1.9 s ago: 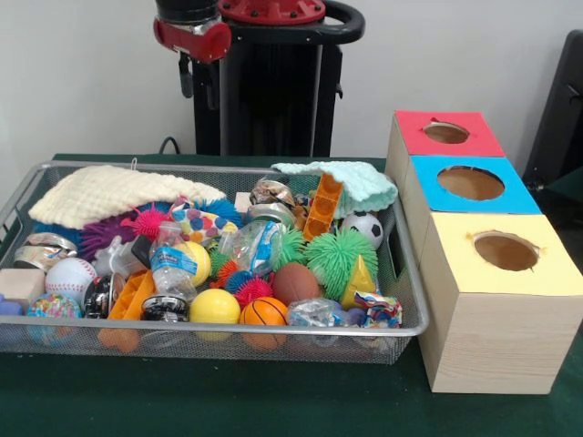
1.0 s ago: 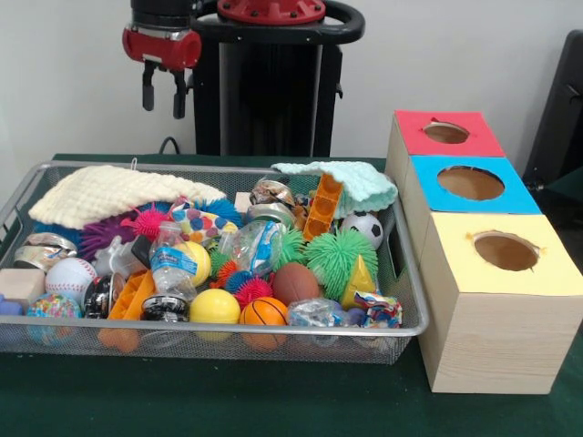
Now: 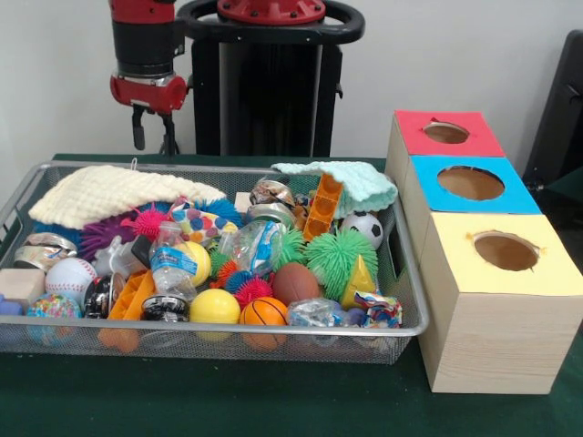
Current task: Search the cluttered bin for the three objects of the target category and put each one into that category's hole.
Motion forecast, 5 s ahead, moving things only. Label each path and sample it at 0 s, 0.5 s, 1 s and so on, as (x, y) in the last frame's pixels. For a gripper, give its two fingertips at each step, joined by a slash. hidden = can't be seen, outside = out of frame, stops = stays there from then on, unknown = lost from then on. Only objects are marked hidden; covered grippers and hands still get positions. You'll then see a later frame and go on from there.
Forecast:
cream knitted cloth: (115, 193) (115, 193) (115, 193) (114, 195) (113, 197) (111, 198) (109, 199) (110, 198) (119, 200) (126, 198) (128, 188)
gripper: (165, 154)/(143, 149) (152, 159)/(129, 153) (134, 166)/(111, 160) (123, 181)/(101, 176) (125, 196)/(103, 191) (117, 200)/(95, 196) (110, 183)/(88, 179) (105, 179)/(81, 175) (115, 183)/(90, 180) (154, 196)/(129, 195) (184, 208)/(159, 207)

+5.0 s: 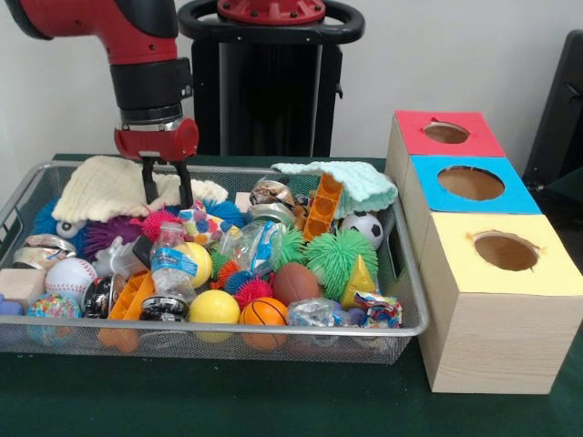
cream knitted cloth: (128, 188) (128, 188) (128, 188) (124, 185) (147, 168) (197, 146) (229, 121) (265, 104) (310, 101) (322, 109) (323, 116)
multicolored spiky caterpillar toy: (159, 221) (158, 219) (155, 219) (147, 212) (144, 157) (187, 127) (226, 104) (267, 86) (320, 85) (338, 92) (343, 102)
gripper: (184, 207)/(159, 206) (181, 207)/(155, 205) (160, 206)/(160, 206) (146, 193)/(146, 193) (142, 140)/(142, 140) (180, 110)/(180, 110) (219, 83)/(219, 83) (262, 67)/(262, 67) (312, 65)/(312, 65) (332, 74)/(332, 74) (331, 83)/(331, 83)

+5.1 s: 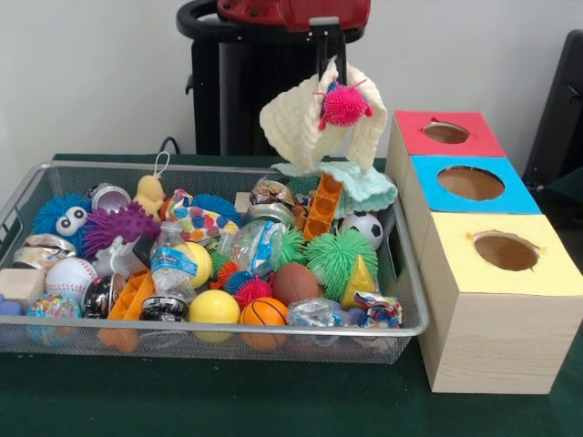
cream knitted cloth: (322, 117) (325, 130) (350, 173) (347, 188) (344, 196) (349, 199) stops
multicolored spiky caterpillar toy: (343, 104) (351, 121) (382, 159) (380, 196) (350, 213) (341, 257) stops
gripper: (331, 85)/(331, 85) (340, 103)/(340, 103) (366, 143)/(366, 143) (366, 175)/(366, 175) (342, 186)/(336, 186) (335, 186)/(303, 188) (311, 174)/(278, 174) (219, 150)/(189, 147) (212, 165)/(186, 163) (229, 171)/(203, 171) (228, 172)/(201, 173)

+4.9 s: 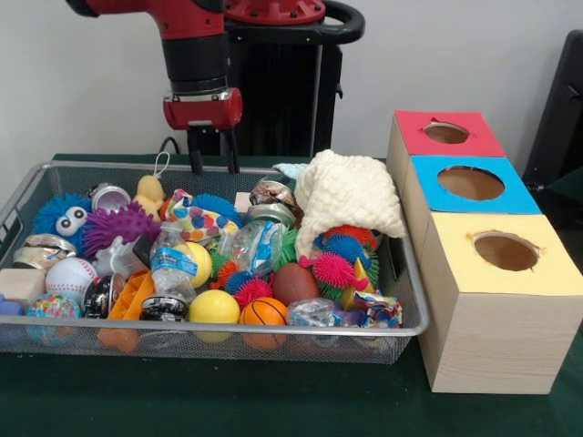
gripper: (229, 172)/(203, 173) (216, 169)/(189, 170) (194, 159)/(165, 160) (181, 168)/(150, 169) (184, 195)/(152, 196) (181, 210)/(148, 211) (160, 212)/(127, 212) (123, 205)/(91, 203) (123, 203)/(91, 201) (156, 195)/(125, 195) (185, 198)/(156, 198)

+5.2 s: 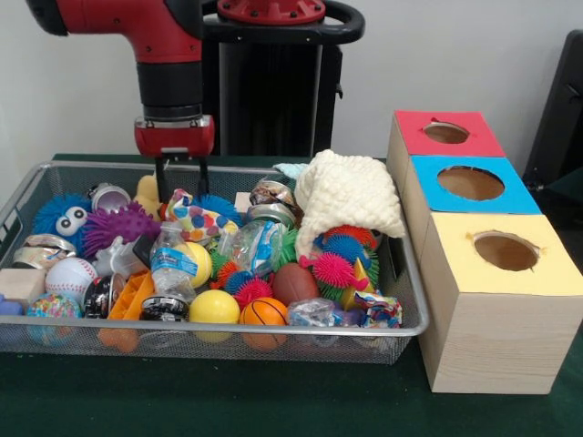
yellow plush duck: (148, 198) (154, 200) (151, 199) (151, 199) (151, 199) (151, 199) (155, 208) (151, 208) (147, 208) (122, 183) (120, 158)
crushed silver can: (109, 199) (109, 199) (109, 199) (109, 199) (109, 199) (109, 199) (109, 199) (106, 200) (103, 200) (78, 188) (90, 191)
gripper: (200, 201)/(171, 203) (200, 207)/(172, 208) (183, 198)/(154, 197) (132, 178)/(102, 175) (147, 183)/(118, 181) (171, 190)/(143, 189) (182, 203)/(155, 202) (156, 206)/(156, 206) (152, 205)/(152, 205) (135, 176)/(135, 176) (132, 150)/(132, 150)

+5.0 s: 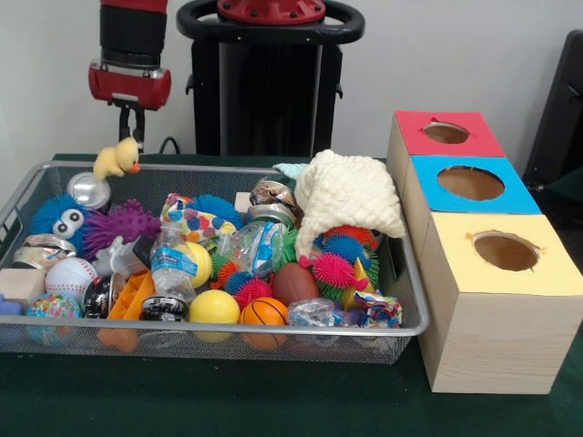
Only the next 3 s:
yellow plush duck: (118, 159) (142, 142) (192, 116) (259, 94) (344, 80) (406, 76) (401, 95)
crushed silver can: (88, 190) (103, 195) stops
gripper: (131, 150)/(131, 150) (158, 131)/(158, 131) (205, 105)/(205, 105) (272, 79)/(272, 79) (355, 68)/(355, 68) (412, 65)/(412, 65) (403, 84)/(403, 84)

